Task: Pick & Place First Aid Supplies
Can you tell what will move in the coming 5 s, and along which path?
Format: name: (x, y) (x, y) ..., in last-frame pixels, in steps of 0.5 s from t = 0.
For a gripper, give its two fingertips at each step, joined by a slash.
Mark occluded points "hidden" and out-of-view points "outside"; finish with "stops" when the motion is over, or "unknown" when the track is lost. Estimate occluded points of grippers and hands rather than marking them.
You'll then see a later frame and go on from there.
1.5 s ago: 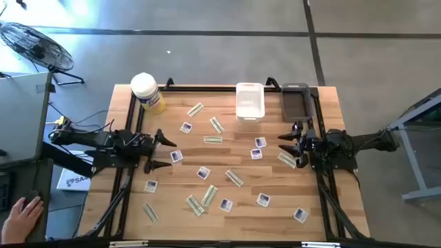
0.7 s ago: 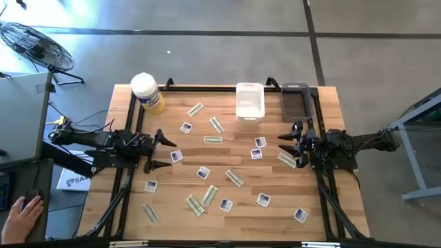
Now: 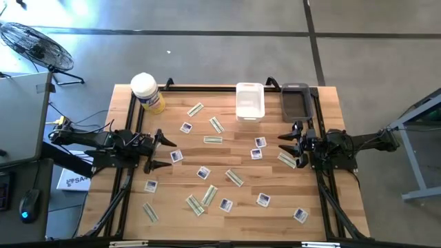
robot's left gripper: (177, 147)/(172, 165) (177, 147)/(172, 165) (177, 147)/(172, 164) (174, 139)/(168, 157) (176, 128)/(178, 143) (190, 137)/(194, 153) (181, 151)/(187, 163) (177, 152)/(185, 162) (175, 150)/(186, 161) (174, 150)/(184, 158) (172, 147)/(182, 154)

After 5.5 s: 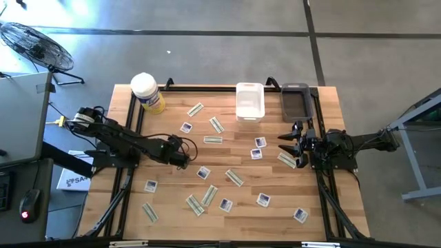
white and blue square wipe packet: hidden hidden hidden hidden hidden (180, 154) (184, 153) (203, 145) (222, 128) hidden hidden
robot's left gripper: (169, 149)/(179, 155) (174, 151)/(180, 155) (184, 153)/(190, 158) (178, 153)/(183, 157) (177, 154)/(183, 158) (178, 155)/(182, 158) (181, 157)/(181, 157) (197, 154)/(197, 154) (223, 131)/(223, 131) (244, 111)/(244, 112) (251, 107)/(252, 107)

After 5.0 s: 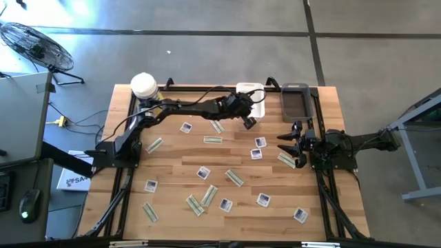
robot's left gripper: (251, 107)/(252, 107) (250, 107)/(251, 109) (245, 104)/(248, 108) (215, 112)/(218, 116) (192, 121)/(196, 125) (185, 120)/(193, 123) (184, 124)/(191, 127) (185, 125)/(190, 127) (185, 125)/(190, 126) (188, 122)/(193, 124) (187, 121)/(192, 123)

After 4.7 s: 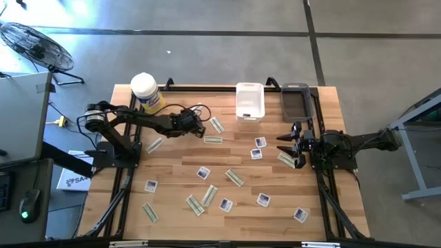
white and blue square wipe packet: hidden hidden hidden hidden hidden hidden (235, 100) (239, 105) (242, 110) (245, 112) (245, 112)
robot's left gripper: (191, 121)/(196, 123) (186, 122)/(191, 123) (185, 123)/(190, 125) (187, 124)/(187, 124) (195, 121)/(196, 121) (223, 110)/(223, 110) (246, 105)/(246, 105) (248, 106)/(248, 106) (242, 106)/(247, 111) (219, 106)/(222, 109) (185, 125)/(188, 127)

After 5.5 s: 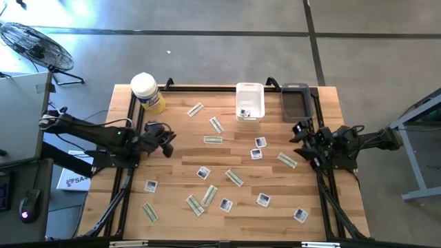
robot's left gripper: (174, 133)/(176, 135) (174, 138)/(176, 141) (175, 143)/(177, 146) (176, 156)/(176, 159) stops
robot's right gripper: (293, 149)/(289, 141) (268, 147)/(268, 140) (259, 151)/(263, 145) (257, 147)/(262, 140) (257, 144)/(264, 138) (258, 144)/(262, 140) (259, 143)/(259, 143) (256, 141)/(259, 138) (255, 142)/(262, 136) (258, 141)/(260, 138) (258, 139)/(258, 139)

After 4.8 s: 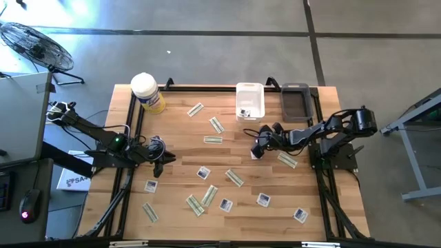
robot's right gripper: (259, 140)/(260, 139) (253, 138)/(254, 138) (240, 115)/(240, 115) (248, 103)/(248, 103) (246, 107)/(249, 105) (240, 132)/(243, 127) (249, 156)/(252, 147) (254, 157)/(257, 149) (254, 159)/(256, 150) (254, 156)/(256, 149) (250, 151)/(251, 148)

